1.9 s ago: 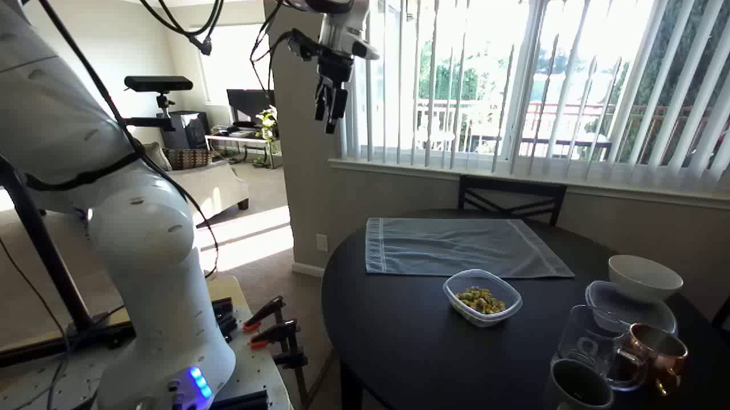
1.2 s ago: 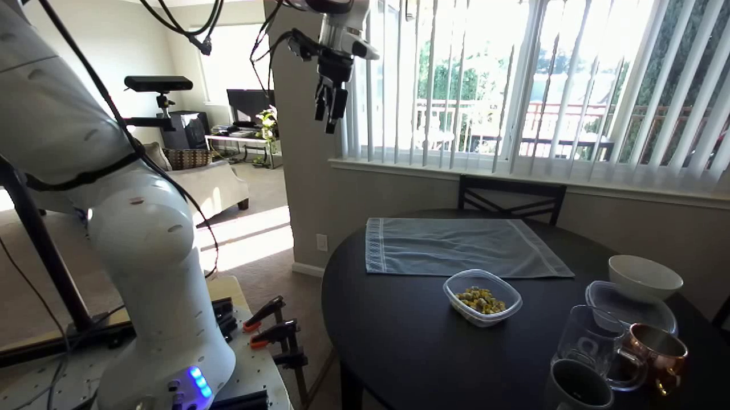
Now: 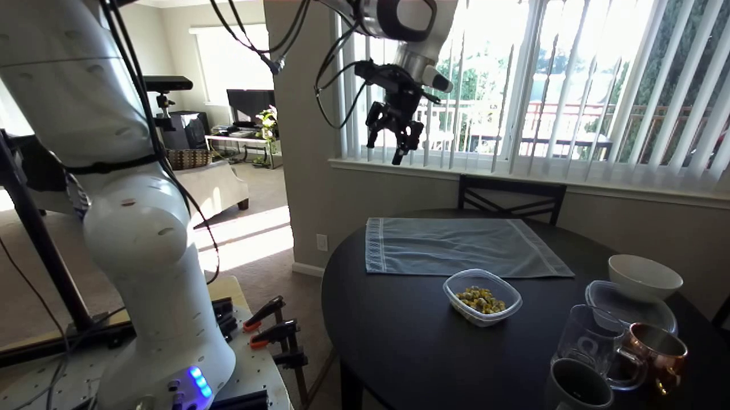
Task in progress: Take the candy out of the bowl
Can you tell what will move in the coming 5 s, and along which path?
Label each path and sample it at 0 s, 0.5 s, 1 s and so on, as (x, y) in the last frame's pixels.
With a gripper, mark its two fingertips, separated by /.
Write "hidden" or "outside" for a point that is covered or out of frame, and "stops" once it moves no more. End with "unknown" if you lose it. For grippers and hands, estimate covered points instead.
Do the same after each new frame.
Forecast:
gripper: (394, 165)/(371, 150) (411, 186)/(385, 170) (411, 185)/(385, 169) (432, 197)/(407, 180) (471, 240)/(445, 221) (466, 266)/(442, 243) (473, 262)/(449, 240) (518, 285)/(495, 264) (555, 309)/(534, 287) (543, 309)/(518, 288) (543, 312)/(515, 291)

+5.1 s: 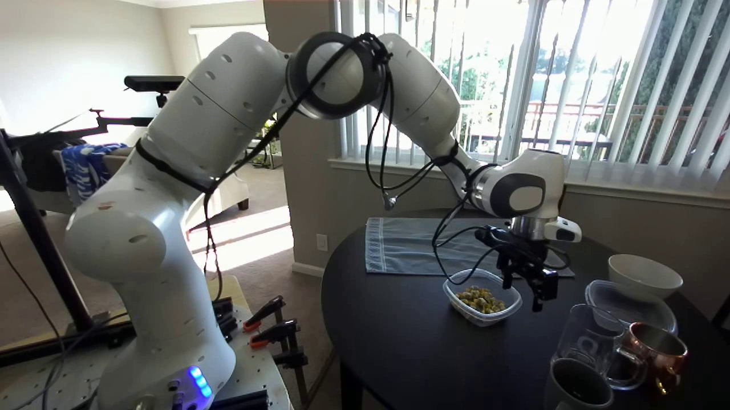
clear plastic bowl: (482, 297) (482, 297) (482, 297) (490, 300) (497, 301) (506, 291) (518, 269) (519, 249) (522, 229) (530, 215) (534, 210)
yellow candy pieces: (481, 301) (481, 301) (481, 301) (490, 303) (498, 305) (506, 297) (516, 279) (516, 259) (519, 240) (519, 236) (500, 254)
gripper: (536, 311)/(508, 291) (513, 324)/(488, 303) (516, 334)/(499, 320) (521, 328)/(513, 321) (524, 321)/(520, 318) (537, 302)/(533, 300) (533, 260)/(529, 259) (527, 248)/(523, 247) (534, 218)/(530, 218) (532, 200)/(530, 201) (531, 194)/(529, 196)

